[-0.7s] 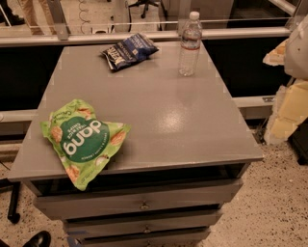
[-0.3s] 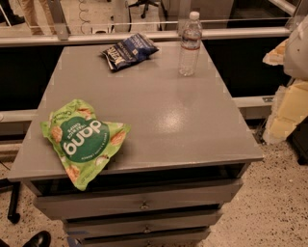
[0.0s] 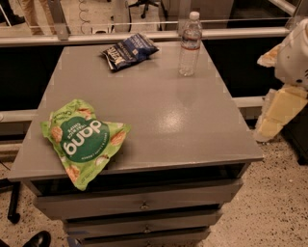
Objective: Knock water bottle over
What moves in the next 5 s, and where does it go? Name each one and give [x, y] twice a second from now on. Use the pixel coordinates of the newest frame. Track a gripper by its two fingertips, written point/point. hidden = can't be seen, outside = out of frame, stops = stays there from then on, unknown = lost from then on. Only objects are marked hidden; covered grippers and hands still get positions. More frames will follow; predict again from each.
clear plastic water bottle: [190, 46] [190, 46] [190, 46] [190, 46] [190, 46] [190, 46] [191, 46] [190, 45] [173, 44] [157, 52] [150, 76]
robot gripper with yellow fingers: [258, 139]/[258, 62] [228, 131]/[240, 68] [202, 112]/[224, 62] [187, 95]/[214, 53] [181, 79]/[206, 48] [180, 65]/[198, 44] [179, 51]/[190, 40] [180, 51]/[188, 41] [165, 53]/[172, 42] [151, 63]/[155, 51] [150, 89]/[148, 73]

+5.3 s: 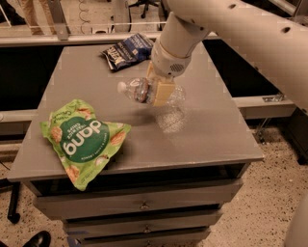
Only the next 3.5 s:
clear plastic water bottle: [154, 92] [155, 105] [155, 110] [159, 117] [161, 121] [160, 120] [163, 122] [161, 119]
robot gripper with yellow fingers: [158, 105]/[151, 88] [161, 118]/[152, 101] [161, 123]/[152, 106] [167, 131]/[143, 97] [174, 138]/[136, 88] [180, 133]/[147, 81] [195, 119]/[175, 64] [214, 111]/[204, 60]

